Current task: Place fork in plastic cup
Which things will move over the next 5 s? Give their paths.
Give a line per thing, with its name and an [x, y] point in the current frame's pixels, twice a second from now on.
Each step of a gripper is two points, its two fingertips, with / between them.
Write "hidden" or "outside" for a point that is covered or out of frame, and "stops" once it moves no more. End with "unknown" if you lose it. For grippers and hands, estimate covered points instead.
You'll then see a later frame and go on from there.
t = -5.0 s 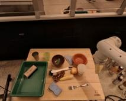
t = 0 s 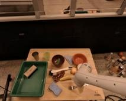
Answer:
metal fork: [78, 87] [78, 87] [78, 87] [78, 87] [78, 87] [78, 87] [79, 86] [80, 86] [81, 85] [81, 82] [82, 80]
robot's right gripper: [80, 93]/[71, 79] [80, 92]/[71, 80] [80, 92]/[71, 80] [80, 93]/[72, 80] [81, 94]/[73, 82] [79, 91]/[76, 84] [78, 88]/[77, 87] [79, 87]/[79, 87] [80, 86]/[79, 85] [80, 84]/[80, 83] [81, 81]/[80, 80]

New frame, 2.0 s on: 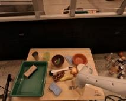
metal fork: [78, 87] [78, 87] [79, 86] [80, 86] [81, 85] [81, 82] [82, 80] [81, 77] [79, 75] [77, 72] [75, 70]
robot's right gripper: [81, 94]/[73, 82] [79, 91]/[76, 84] [78, 88]/[77, 87] [79, 87]/[79, 87] [80, 86]/[79, 85] [80, 84]/[80, 83] [81, 81]/[80, 80] [81, 79]/[80, 78] [79, 76]/[79, 75] [76, 73]/[75, 72] [73, 69]/[73, 68]

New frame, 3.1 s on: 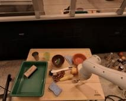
metal fork: [82, 79] [80, 77] [78, 74] [77, 72] [75, 69] [73, 67] [72, 65] [70, 62] [68, 60] [67, 57] [65, 55]
white cup: [81, 70] [81, 69] [81, 69] [80, 69] [80, 69] [80, 69] [79, 69] [79, 68] stops
robot's right gripper: [81, 80]/[80, 80] [81, 78]/[80, 77] [77, 75]/[77, 74] [75, 71]/[74, 71] [73, 68]/[73, 67] [71, 65]/[71, 64] [70, 62]/[70, 62] [69, 60]/[68, 60] [67, 58]/[67, 58] [65, 56]/[65, 56] [65, 56]/[64, 55]

